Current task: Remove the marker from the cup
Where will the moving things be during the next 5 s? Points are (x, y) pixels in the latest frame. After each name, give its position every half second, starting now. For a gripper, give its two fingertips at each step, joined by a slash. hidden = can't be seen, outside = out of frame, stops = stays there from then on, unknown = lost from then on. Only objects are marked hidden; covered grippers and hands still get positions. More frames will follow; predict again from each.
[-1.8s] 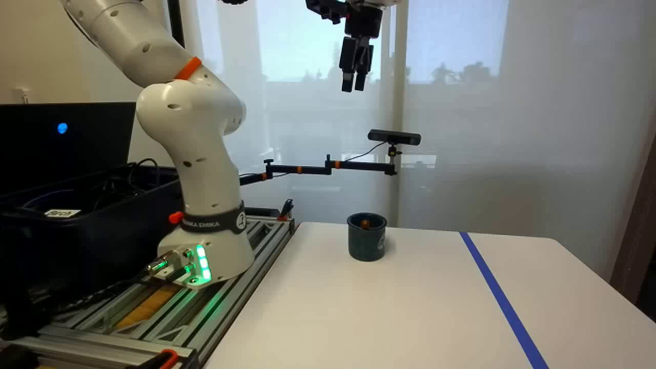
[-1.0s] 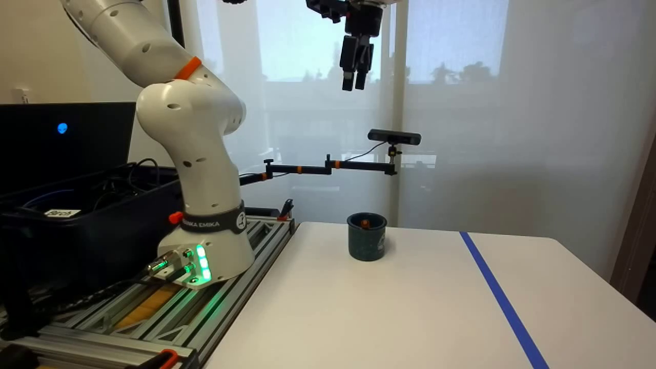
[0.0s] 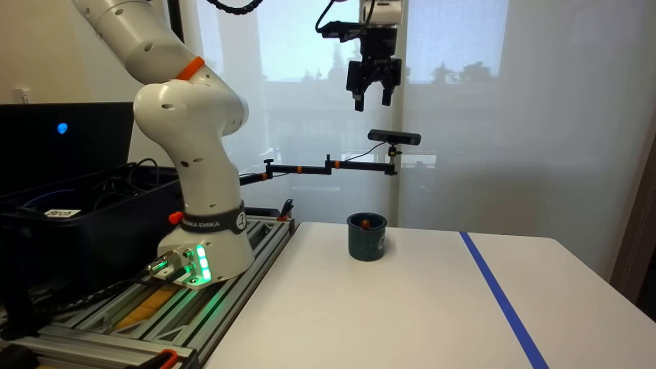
gripper: (360, 111)/(385, 106) (370, 125)/(399, 116) (375, 133)/(406, 123) (370, 146)/(404, 137) (365, 156)/(401, 150) (372, 171)/(409, 167) (368, 177)/(404, 174) (363, 183)/(399, 182) (355, 194)/(390, 196) (347, 205)/(381, 209) (343, 210)/(377, 216)

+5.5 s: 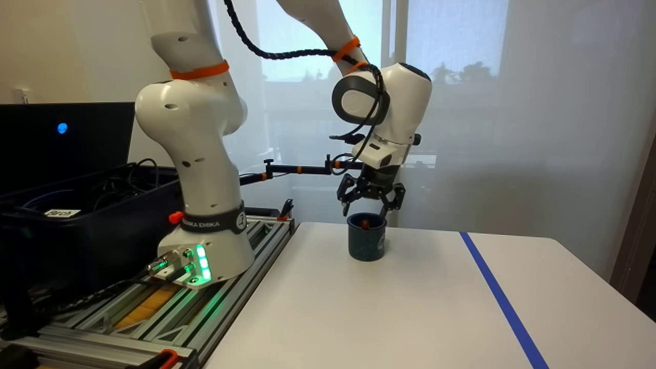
orange-capped marker: (366, 234) (366, 234) (366, 234) (365, 234) (365, 233) (365, 233) (365, 232) (366, 229) (369, 220) (381, 189) (395, 175)
gripper: (345, 215)/(378, 220) (347, 219)/(379, 223) (349, 222)/(376, 224) (355, 223)/(374, 224) (354, 222)/(375, 223) (355, 221)/(372, 223) (359, 223)/(367, 223) (361, 221)/(367, 222) (367, 207)/(374, 207) (377, 178)/(384, 177) (392, 155)/(401, 154)

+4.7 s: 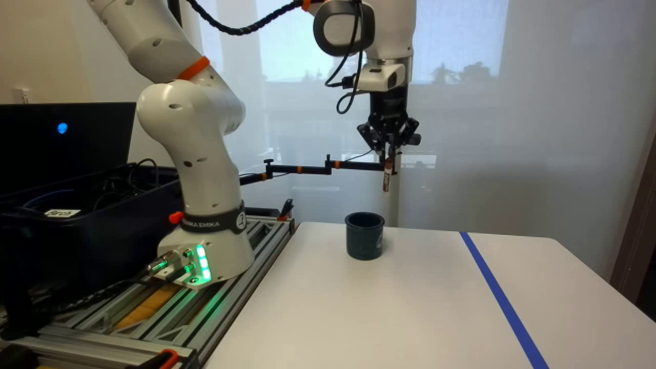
orange-capped marker: (387, 173) (402, 176) (407, 207) (403, 230) (397, 251) (391, 269) (388, 268) (387, 284) (391, 287) (396, 288) (399, 289)
gripper: (383, 164)/(390, 163) (396, 160)/(405, 158) (401, 193)/(411, 191) (401, 225)/(410, 224) (394, 248)/(403, 247) (386, 264)/(395, 263) (382, 272)/(391, 271) (381, 270)/(401, 269) (384, 250)/(423, 243) (382, 219)/(415, 208) (369, 186)/(396, 179)

